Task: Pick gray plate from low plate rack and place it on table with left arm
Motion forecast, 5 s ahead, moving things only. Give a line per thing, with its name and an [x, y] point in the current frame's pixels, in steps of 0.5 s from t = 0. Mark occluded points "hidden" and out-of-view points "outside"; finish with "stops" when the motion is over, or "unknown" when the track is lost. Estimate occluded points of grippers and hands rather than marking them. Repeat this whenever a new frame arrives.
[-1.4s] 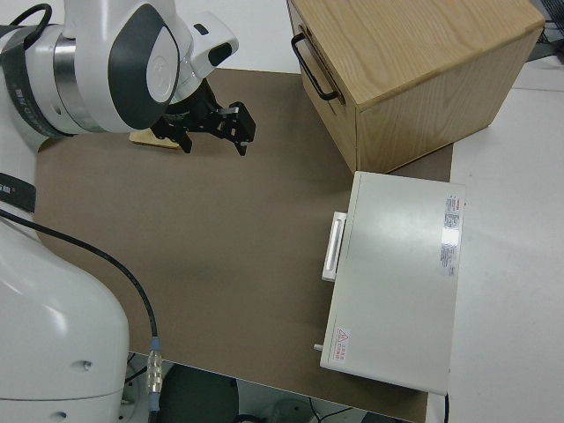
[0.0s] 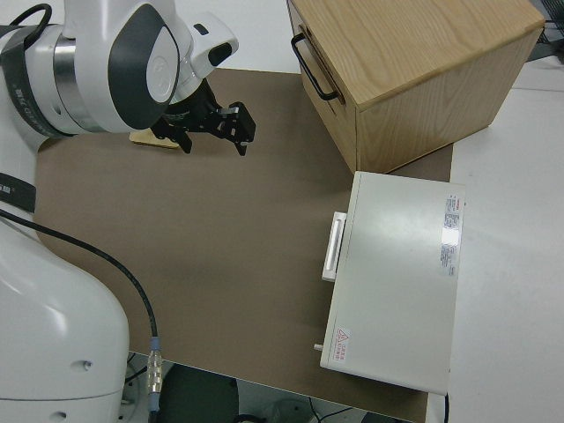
gray plate: hidden hidden hidden hidden [18, 214] [28, 217] [38, 219] [40, 221] [42, 224] stops

